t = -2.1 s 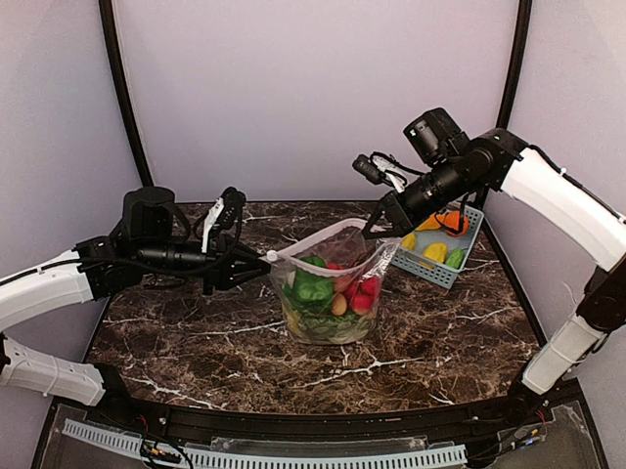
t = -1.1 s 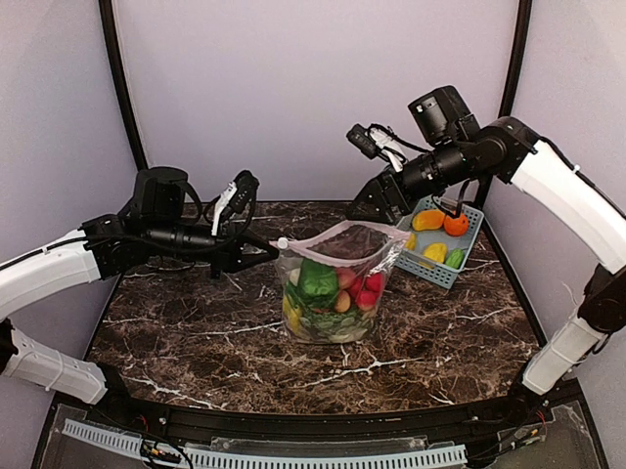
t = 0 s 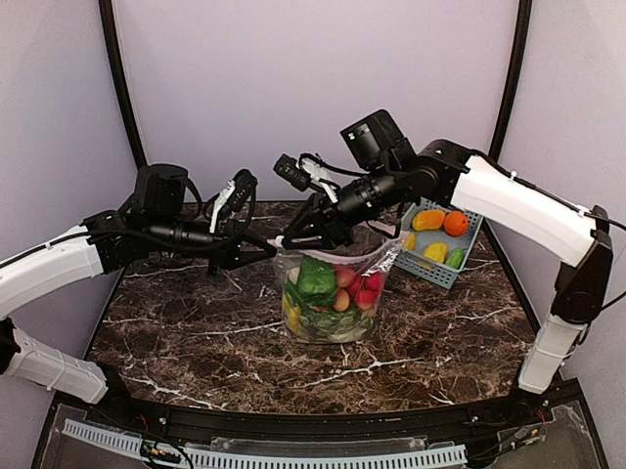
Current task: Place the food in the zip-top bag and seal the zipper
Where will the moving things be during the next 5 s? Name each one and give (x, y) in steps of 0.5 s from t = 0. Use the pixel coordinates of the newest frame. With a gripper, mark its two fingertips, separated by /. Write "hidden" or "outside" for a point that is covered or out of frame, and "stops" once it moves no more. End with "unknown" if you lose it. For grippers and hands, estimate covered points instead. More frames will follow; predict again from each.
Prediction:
clear zip-top bag of toy food: (335, 281) (333, 281) (333, 281) (332, 281) (331, 282) (330, 286) (330, 287) (329, 291) (329, 291) (324, 288) (315, 287)
left gripper: (276, 249)/(276, 253) (275, 248)/(275, 252) (273, 247)/(273, 251) (271, 245)/(271, 249) (268, 243)/(268, 247) (266, 242)/(266, 246) (265, 240)/(265, 244) (274, 253)/(274, 257) (276, 248)/(276, 252) (272, 243)/(272, 247) (265, 238)/(265, 242)
right gripper: (283, 237)/(284, 245) (278, 240)/(280, 245) (278, 238)/(280, 243) (285, 238)/(287, 243) (298, 239)/(300, 244) (314, 243)/(317, 248) (328, 245)/(330, 250) (327, 251)/(330, 256) (325, 252)/(327, 257) (324, 248)/(327, 253) (325, 244)/(327, 248)

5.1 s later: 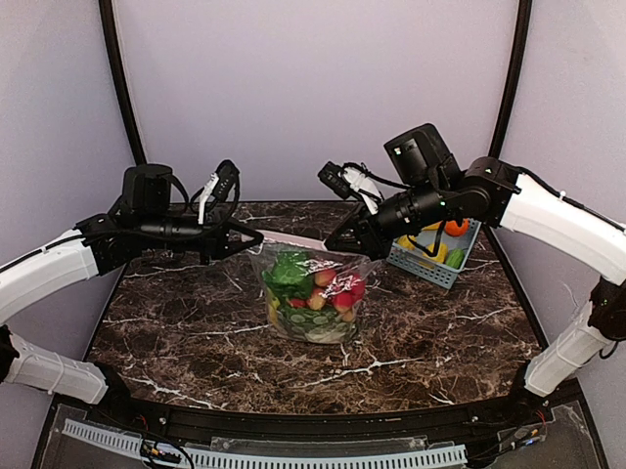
clear zip-top bag of toy food: (313, 286) (302, 280) (289, 276) (277, 271) (274, 271) (288, 264) (303, 275) stops
left gripper: (263, 236)/(263, 240) (252, 228)/(252, 232) (239, 218)/(239, 222) (228, 212)/(228, 215) (224, 210)/(224, 214) (227, 215)/(226, 220) (214, 208)/(212, 214) (195, 217)/(194, 223) (156, 220)/(155, 228) (152, 223)/(150, 229) (149, 225)/(147, 231)
right gripper: (325, 242)/(327, 247) (326, 240)/(328, 245) (329, 239)/(331, 244) (332, 238)/(334, 243) (333, 236)/(335, 240) (350, 234)/(353, 240) (368, 246)/(373, 252) (388, 232)/(395, 242) (444, 225)/(455, 238) (461, 225)/(469, 243) (473, 226)/(479, 246)

